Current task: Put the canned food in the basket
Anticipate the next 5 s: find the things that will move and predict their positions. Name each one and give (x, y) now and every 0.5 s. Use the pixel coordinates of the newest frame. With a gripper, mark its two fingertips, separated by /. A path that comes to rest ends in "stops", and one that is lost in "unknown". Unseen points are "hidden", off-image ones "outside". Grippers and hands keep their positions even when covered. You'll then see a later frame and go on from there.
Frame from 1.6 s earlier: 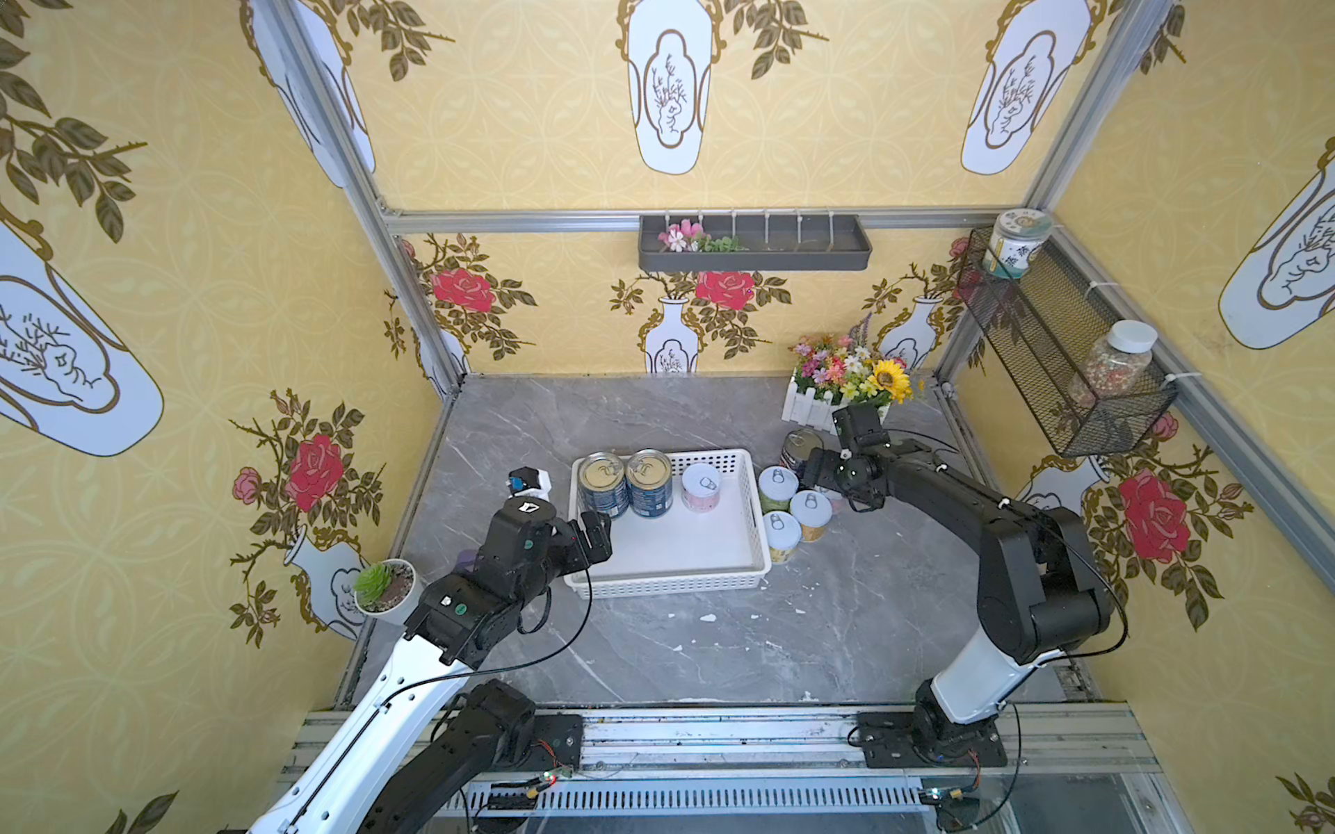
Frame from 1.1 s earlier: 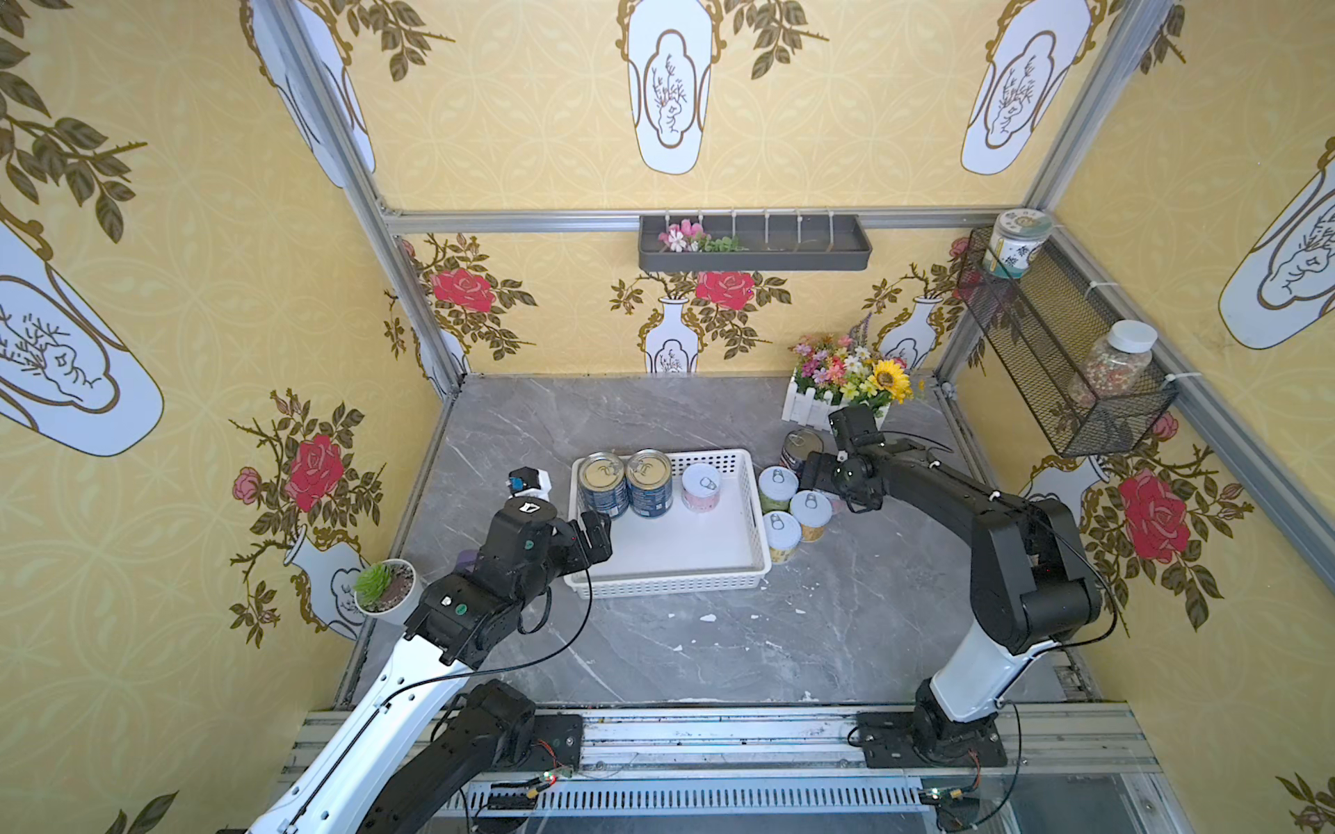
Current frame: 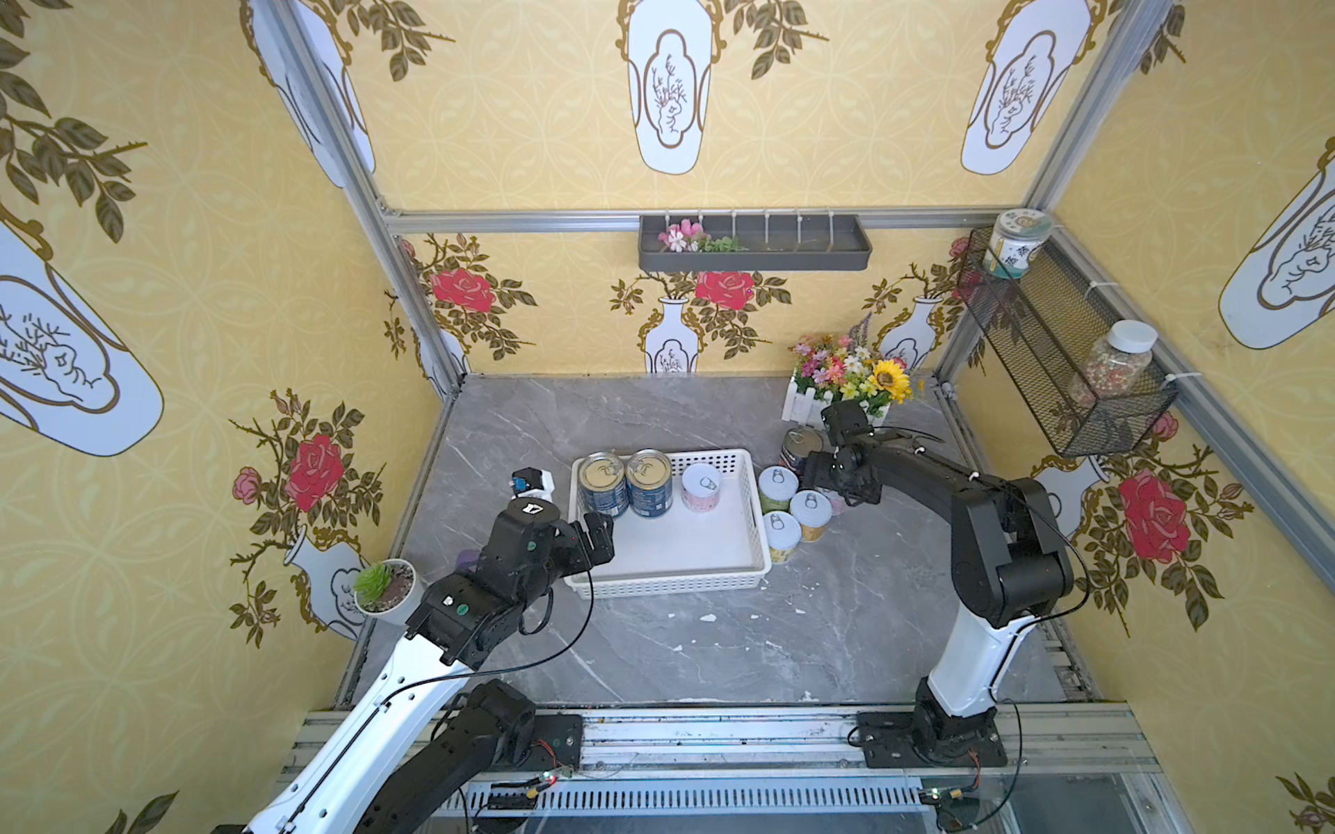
robot's right gripper: (814, 479)/(859, 490) (819, 479)/(858, 487) (809, 467)/(851, 472) (780, 473)/(823, 472) (727, 491)/(769, 480) (704, 503)/(742, 490) (698, 489)/(736, 478) (713, 495)/(751, 484) (714, 501)/(751, 490) (715, 490)/(752, 482) (713, 477)/(749, 469)

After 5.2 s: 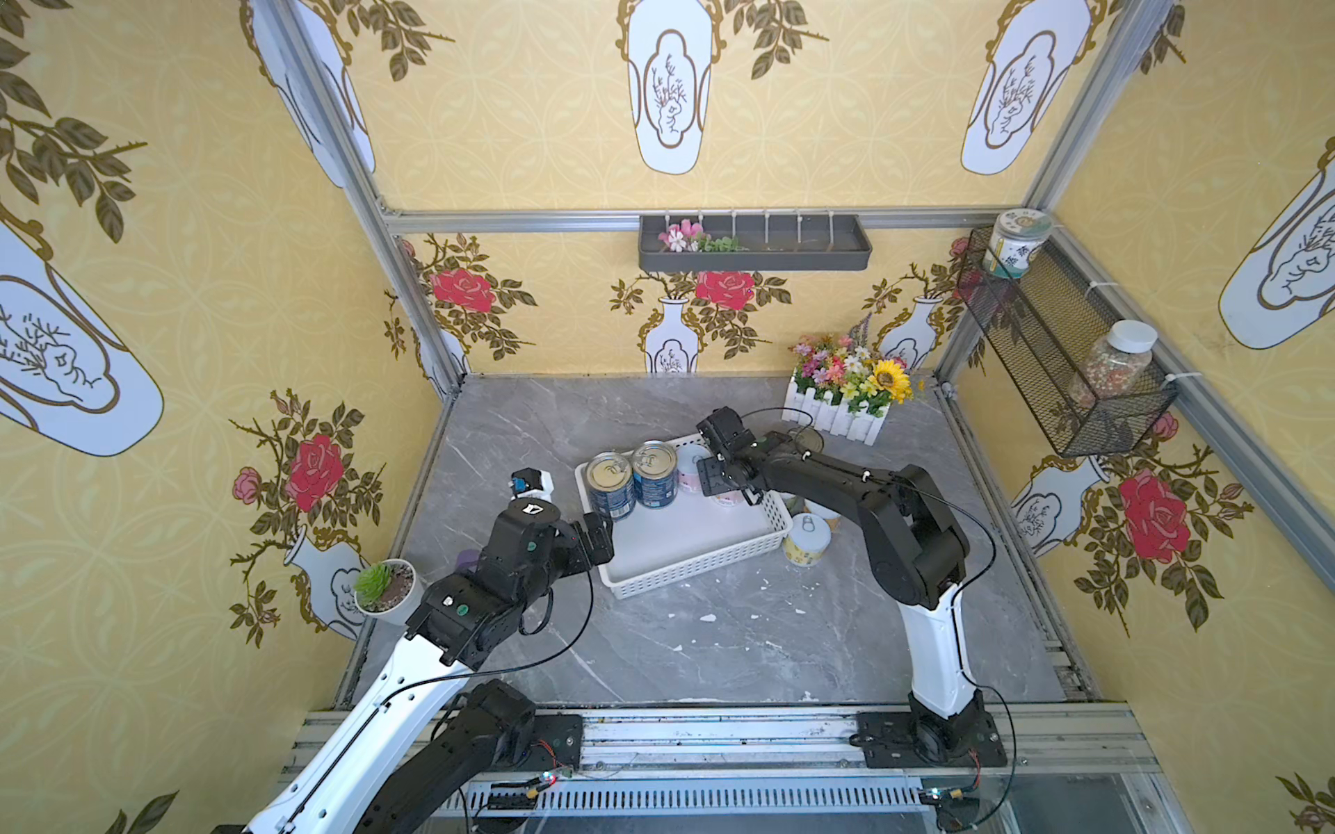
robot's right gripper: (711, 477)/(750, 468) (714, 467)/(761, 458) (747, 475)/(788, 472) (763, 482)/(772, 482) (767, 503)/(773, 504) (771, 495)/(811, 495) (792, 502)/(844, 506) (790, 523)/(843, 529) stops

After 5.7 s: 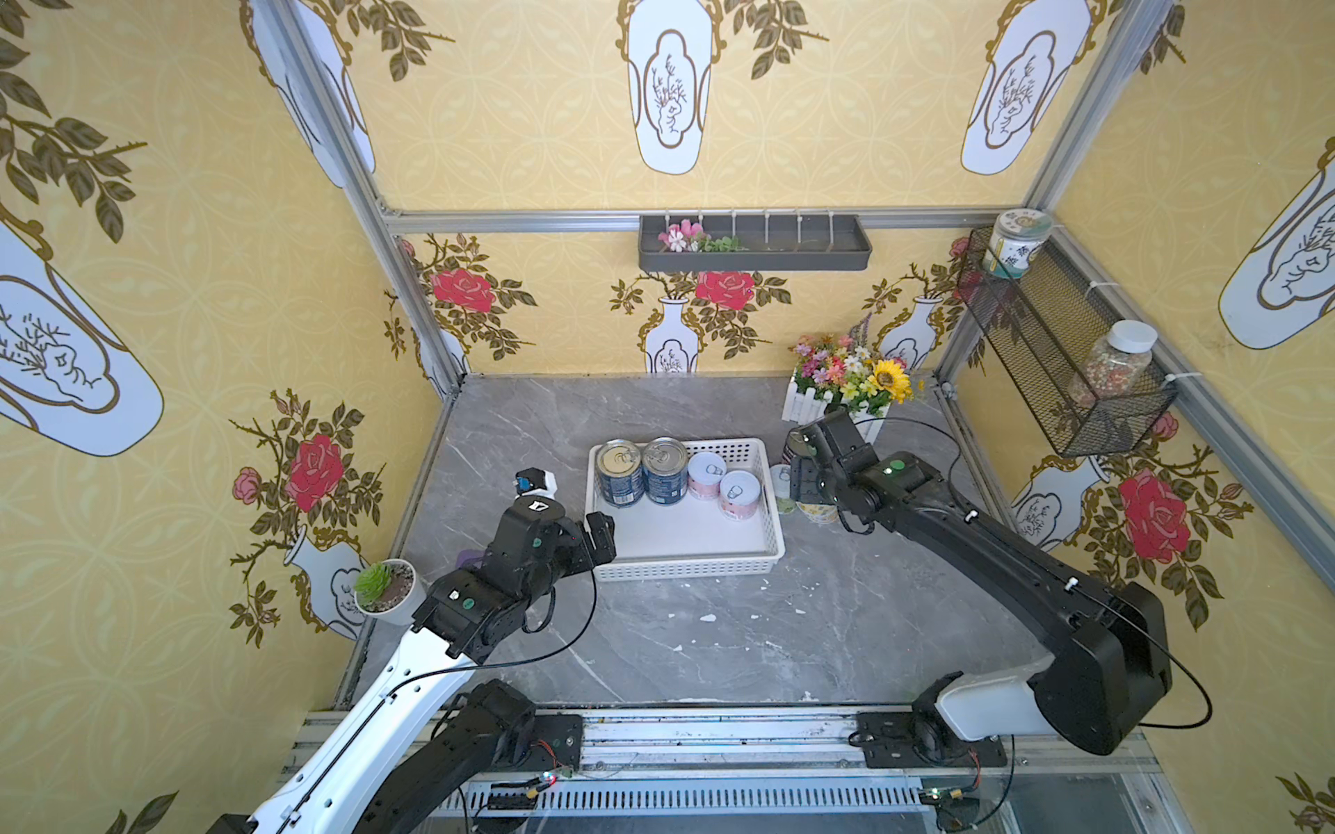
small yellow can: (816, 498) hidden hidden hidden (638, 525) (620, 520) stops
robot's right gripper: (796, 477)/(841, 479) (714, 501)/(758, 487) (657, 523)/(697, 505) (631, 522)/(669, 506) (623, 516)/(661, 505) (603, 507)/(640, 499) (597, 512)/(642, 503) (601, 498)/(648, 488) (670, 461)/(724, 448) (808, 455)/(862, 464) (831, 470)/(881, 488)

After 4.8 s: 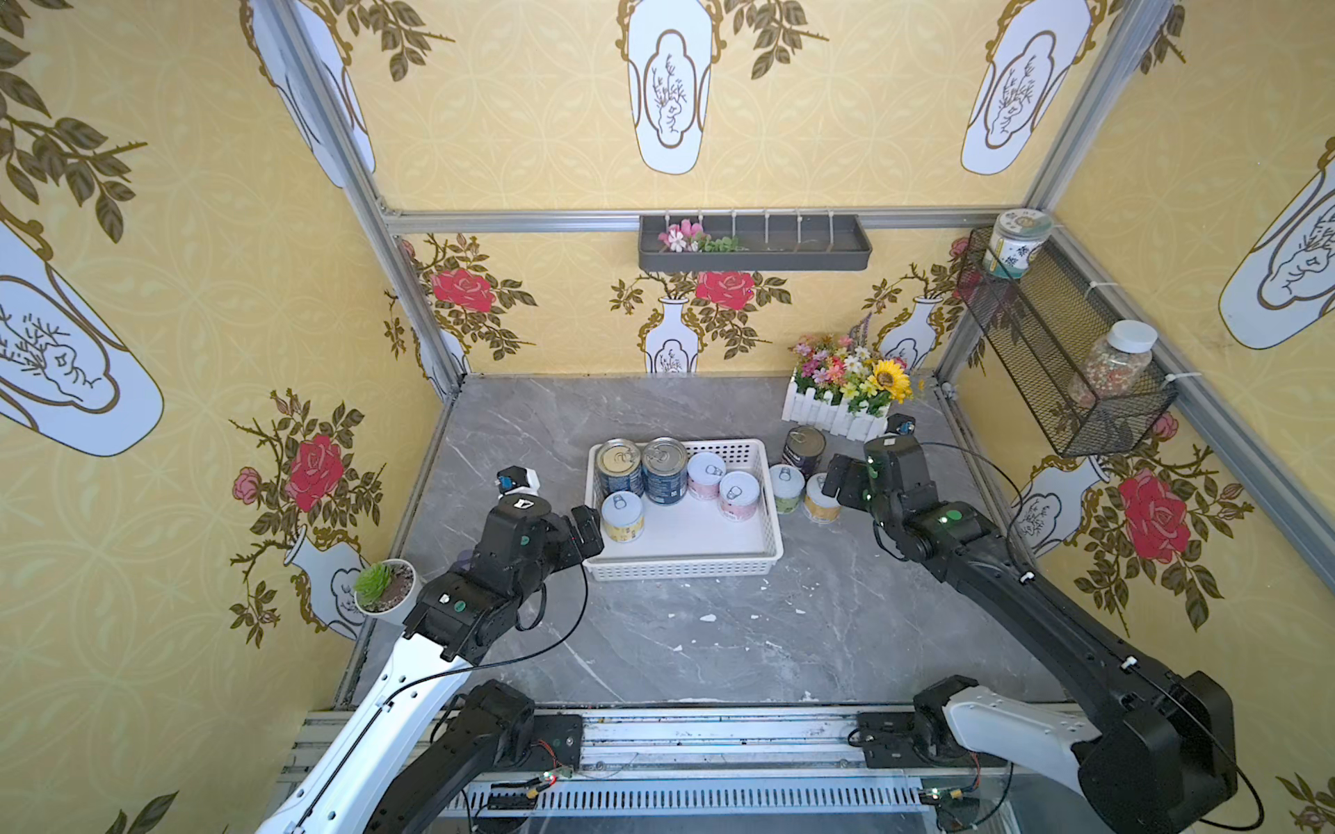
robot's left gripper: (543, 533)/(598, 515) (550, 535)/(605, 518) (552, 535)/(606, 519) (555, 536)/(609, 521) (554, 536)/(609, 521) (555, 536)/(609, 521) (555, 536)/(610, 521) (555, 536)/(610, 521) (555, 536)/(610, 521) (555, 533)/(609, 518) (577, 534)/(627, 521)
robot's right gripper: (831, 465)/(884, 479) (818, 475)/(865, 493) (808, 483)/(854, 500) (807, 485)/(853, 501) (808, 488)/(854, 504) (811, 490)/(855, 506) (815, 495)/(853, 507) (812, 490)/(852, 500) (799, 483)/(842, 488) (737, 487)/(780, 482) (669, 508)/(711, 494)

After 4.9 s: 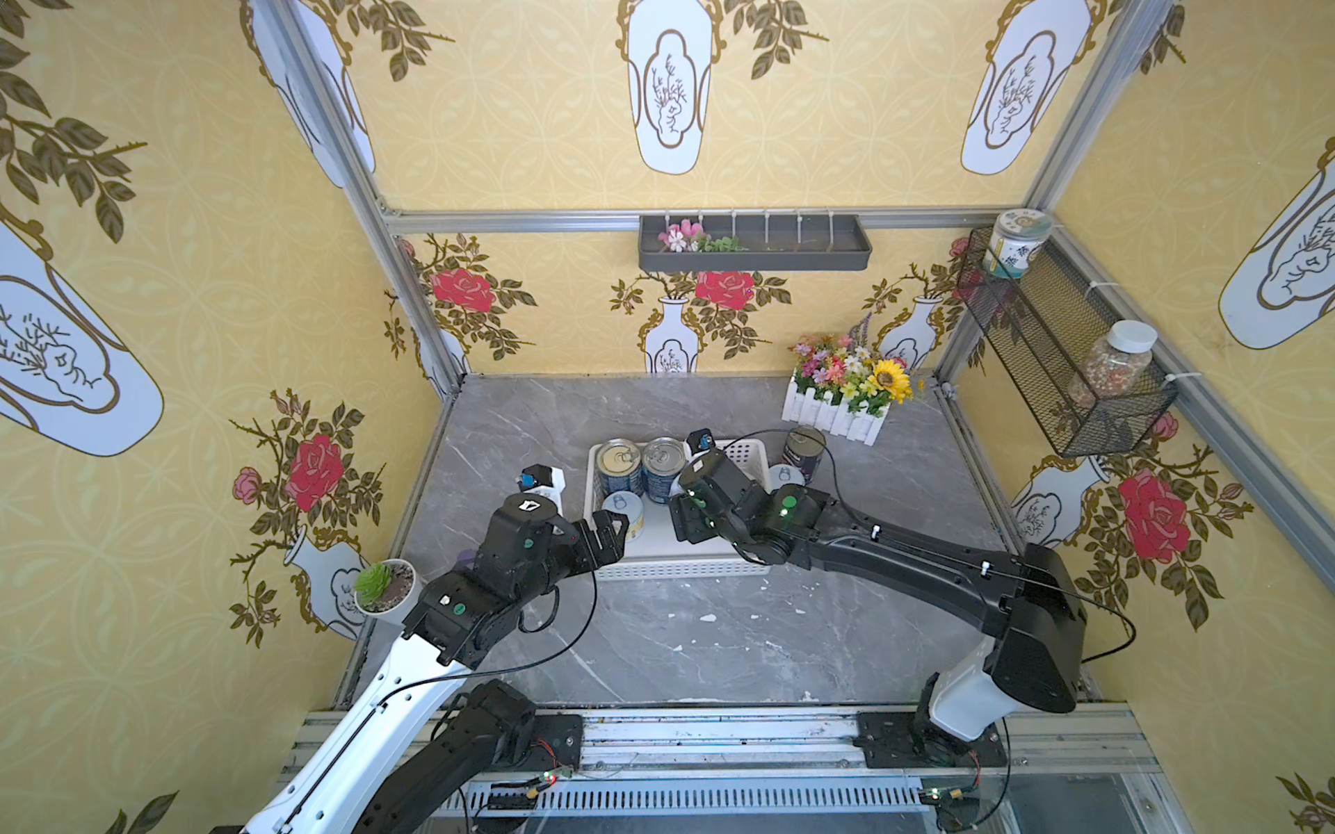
robot's right gripper: (673, 505)/(715, 492) (650, 520)/(689, 505) (654, 519)/(691, 506) (651, 517)/(688, 505) (645, 517)/(685, 504) (652, 495)/(700, 482) (734, 458)/(788, 451) (804, 437)/(857, 445) (800, 428)/(850, 442) (799, 440)/(846, 451) (786, 439)/(833, 445)

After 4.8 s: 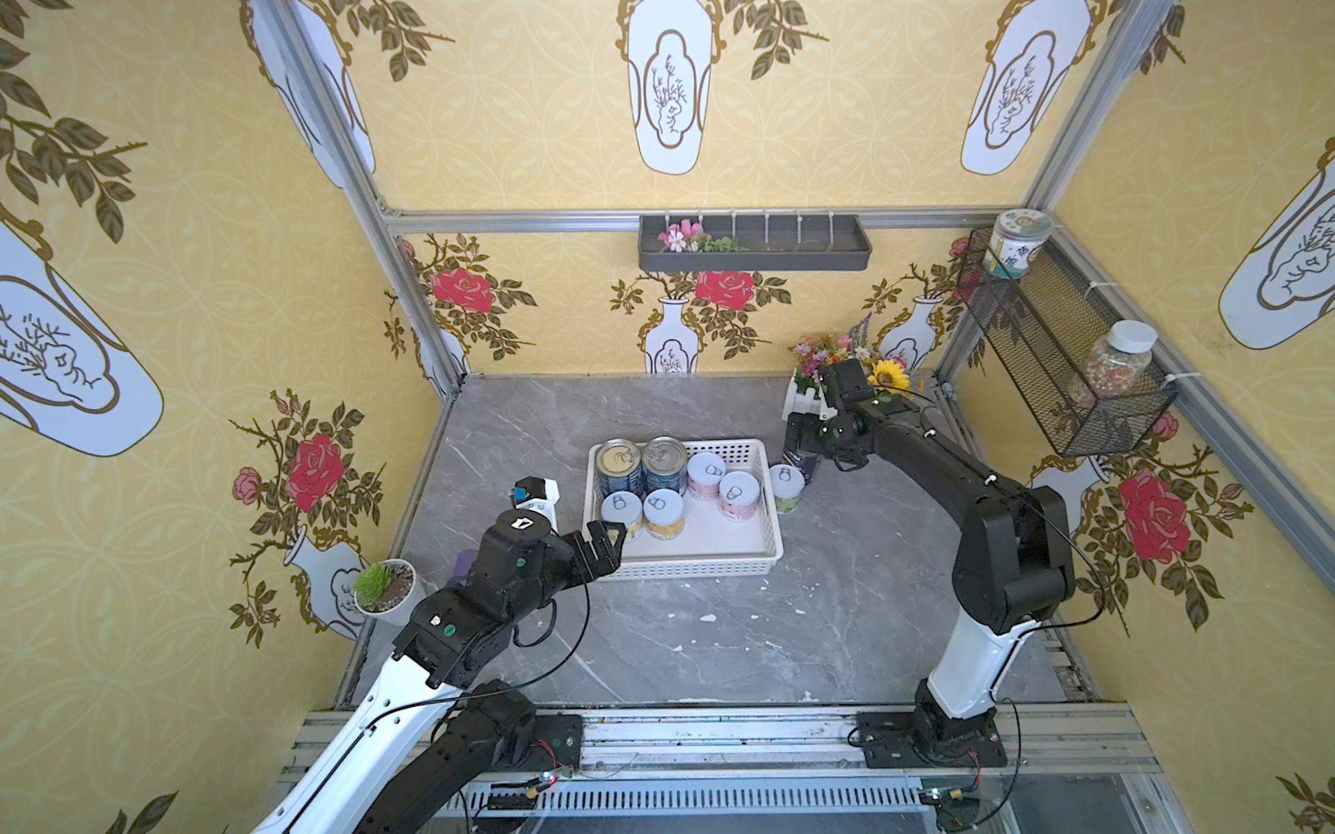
dark can with red label: (803, 452) (803, 452) (802, 452) (806, 452) (797, 455) (778, 463) (732, 486) (678, 528) hidden hidden hidden
robot's right gripper: (788, 440)/(835, 449) (783, 443)/(831, 447) (787, 442)/(825, 445) (795, 441)/(834, 445) (796, 434)/(836, 437) (766, 446)/(808, 444) (721, 473)/(762, 463) (663, 516)/(702, 499) (641, 533)/(679, 514) (614, 549)/(651, 528) (600, 547)/(636, 527)

